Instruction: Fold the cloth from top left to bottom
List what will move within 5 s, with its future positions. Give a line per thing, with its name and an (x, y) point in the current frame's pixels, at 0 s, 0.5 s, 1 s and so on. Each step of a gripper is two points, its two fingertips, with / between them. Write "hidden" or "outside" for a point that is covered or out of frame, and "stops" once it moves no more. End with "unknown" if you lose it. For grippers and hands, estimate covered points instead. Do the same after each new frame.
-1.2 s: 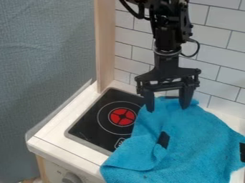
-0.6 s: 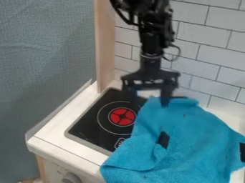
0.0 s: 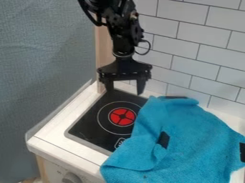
blue cloth: (178, 148) (178, 148) (178, 148) (178, 148) (178, 148) (178, 148) (179, 148) (179, 148) (179, 148) (179, 151) (180, 155)
black robot gripper: (111, 95)/(139, 95) (119, 93)/(145, 92) (129, 96)/(152, 96) (137, 98)/(160, 96) (149, 100)/(166, 99) (151, 100)/(158, 100) (154, 101)/(159, 100) (166, 96)/(171, 96) (173, 95)/(178, 96) (165, 109)/(170, 112) (149, 136)/(153, 139)

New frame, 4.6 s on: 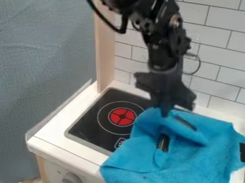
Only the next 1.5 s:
black robot gripper: (160, 114)/(165, 117) (148, 136)/(154, 139) (143, 132)/(158, 141) (138, 128)/(163, 143)

